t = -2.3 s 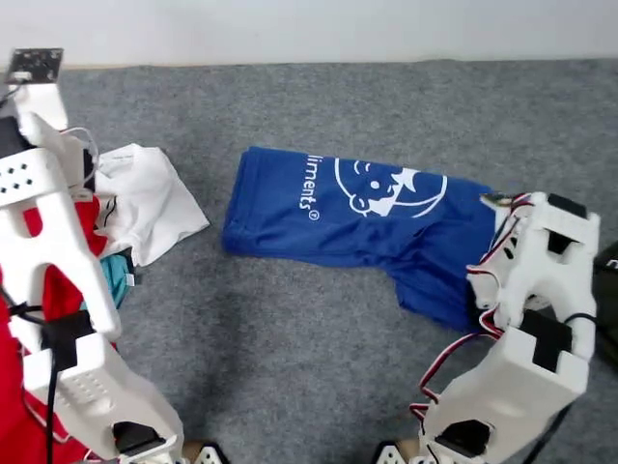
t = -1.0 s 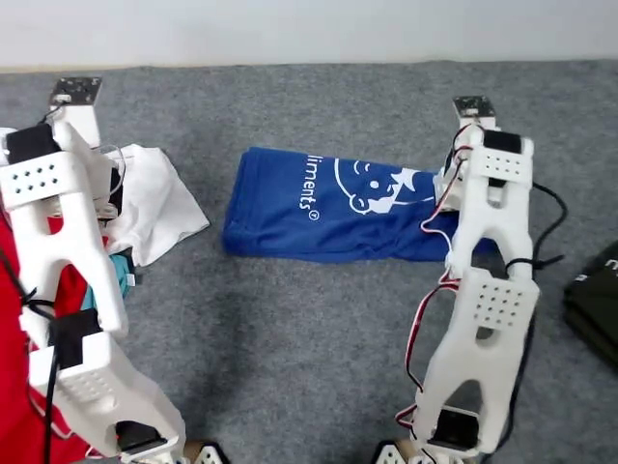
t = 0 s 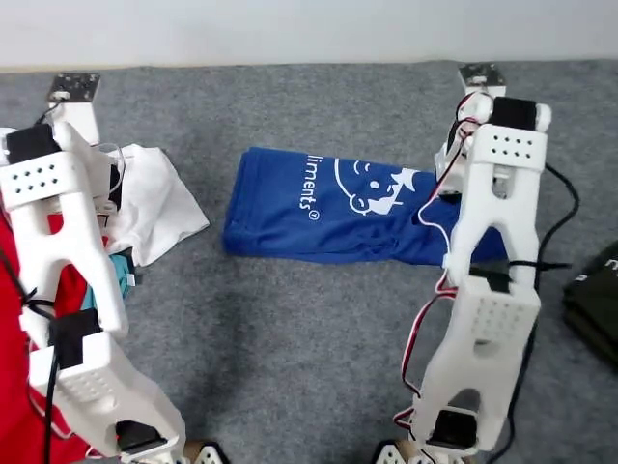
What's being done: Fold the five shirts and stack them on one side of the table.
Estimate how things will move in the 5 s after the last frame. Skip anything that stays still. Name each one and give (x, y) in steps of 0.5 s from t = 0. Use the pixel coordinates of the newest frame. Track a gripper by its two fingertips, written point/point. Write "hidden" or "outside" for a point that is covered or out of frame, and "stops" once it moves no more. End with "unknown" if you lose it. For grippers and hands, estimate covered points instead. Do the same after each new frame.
left gripper: (93, 201)/(106, 201) (95, 205)/(109, 205) (98, 208)/(111, 208) (101, 209)/(115, 209) (109, 207)/(122, 208) (116, 206)/(129, 206) (103, 206)/(116, 206) (80, 207)/(93, 205) (72, 202)/(86, 200) stops
right gripper: (452, 191)/(473, 190) (425, 206)/(444, 203) (399, 221)/(415, 216) (389, 223)/(404, 217) (390, 218)/(404, 214) (392, 214)/(404, 210) (427, 213)/(438, 211) (477, 218)/(488, 217) (495, 233)/(506, 233) (471, 236)/(483, 235) (432, 218)/(443, 216)

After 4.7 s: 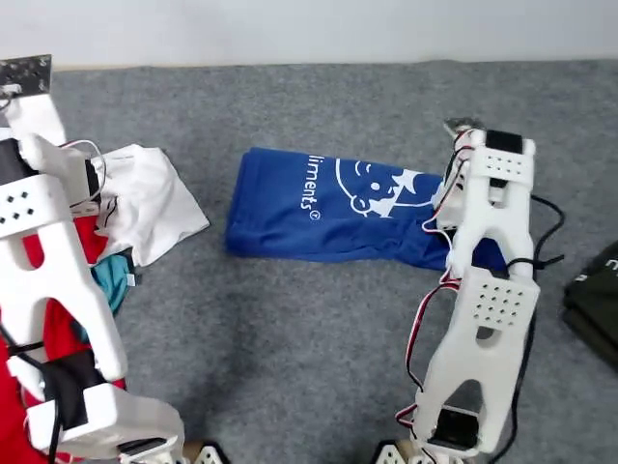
blue printed T-shirt: (374, 216) (373, 216) (373, 216) (373, 216) (373, 216) (373, 216) (373, 216) (362, 216) (362, 217) (382, 216) (406, 215)
left gripper: (70, 200)/(83, 198) (70, 200)/(83, 198) (70, 200)/(83, 198) (73, 204)/(87, 202) (77, 204)/(91, 202) (77, 207)/(90, 206) (76, 211)/(90, 209) (79, 217)/(93, 215) stops
right gripper: (451, 234)/(463, 232) (419, 208)/(431, 205) (414, 183)/(426, 182) (353, 164)/(369, 163) (265, 179)/(292, 178) (250, 192)/(279, 188) (235, 204)/(267, 199) (244, 207)/(258, 204) (256, 201)/(266, 199) (310, 191)/(320, 190) (374, 180)/(384, 180)

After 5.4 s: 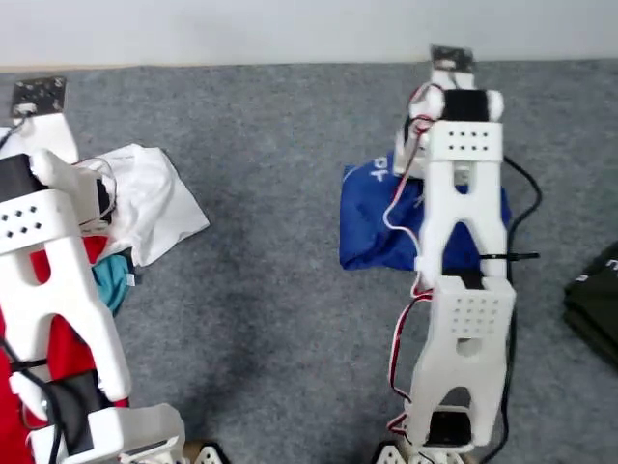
blue printed T-shirt: (425, 214) (433, 218) (439, 221) stops
left gripper: (81, 218)/(95, 217) (82, 218)/(95, 217) (82, 218)/(96, 217) (82, 218)/(96, 217) (82, 218)/(96, 217) (82, 218)/(96, 217) (100, 216)/(114, 215) (112, 215)/(126, 215) stops
right gripper: (426, 172)/(436, 173) (458, 197)/(468, 199) (477, 208)/(490, 212) (487, 193)/(504, 198) (451, 195)/(468, 199) (448, 225)/(462, 227) (500, 235)/(512, 239) (489, 217)/(501, 220) (491, 231)/(503, 234) (506, 222)/(518, 226) (491, 202)/(504, 205)

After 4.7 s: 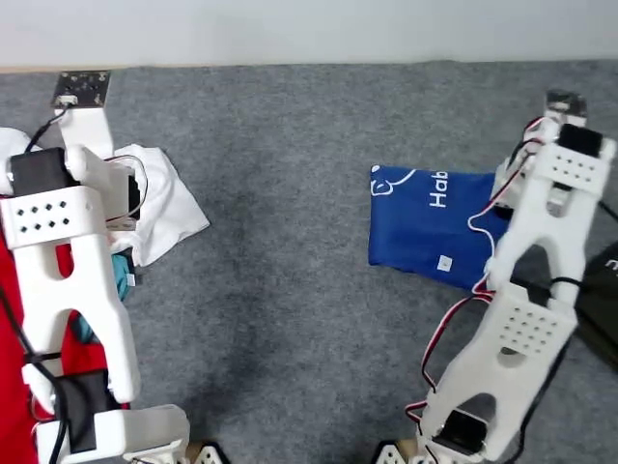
blue printed T-shirt: (444, 226) (442, 220) (442, 220) (442, 220) (440, 221) (432, 221) (430, 197) (436, 188) stops
right gripper: (505, 205)/(518, 209) (482, 200)/(494, 203) (483, 196)/(497, 199) (471, 218)/(486, 222) (461, 229)/(473, 232) (454, 224)/(465, 226) (459, 204)/(468, 197) (463, 187)/(473, 180) (461, 180)/(478, 179) (454, 176)/(477, 184) (446, 171)/(476, 188)

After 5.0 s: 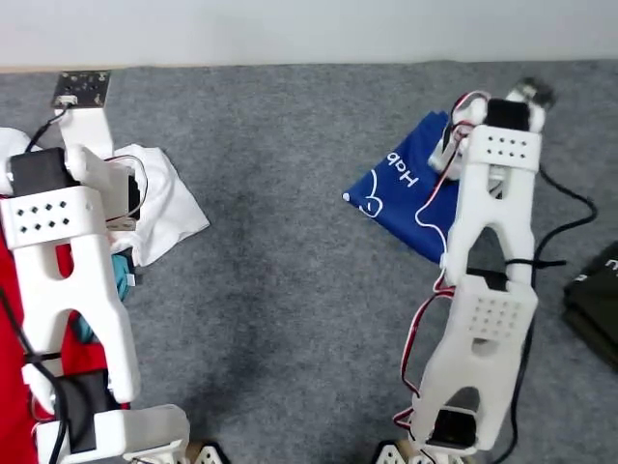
blue printed T-shirt: (436, 188) (436, 188) (436, 183) (467, 195) (519, 216) (572, 237) (601, 272) (610, 299) (610, 301) (609, 288) (607, 274)
left gripper: (112, 215)/(126, 215) (112, 215)/(126, 215) (112, 215)/(126, 215) (112, 215)/(126, 215) (112, 215)/(126, 215) (112, 215)/(126, 215) (126, 213)/(139, 214) (135, 213)/(149, 214) (136, 215)/(150, 216) stops
right gripper: (446, 171)/(476, 188) (434, 188)/(468, 213) (439, 190)/(455, 202) (473, 197)/(481, 205) (526, 208)/(534, 217) (579, 219)/(586, 229) outside outside outside outside outside

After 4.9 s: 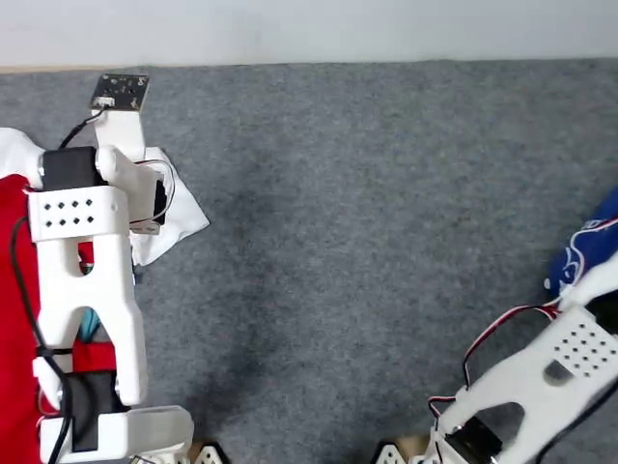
blue printed T-shirt: (606, 273) (607, 280) (605, 257) (613, 308) (612, 322) stops

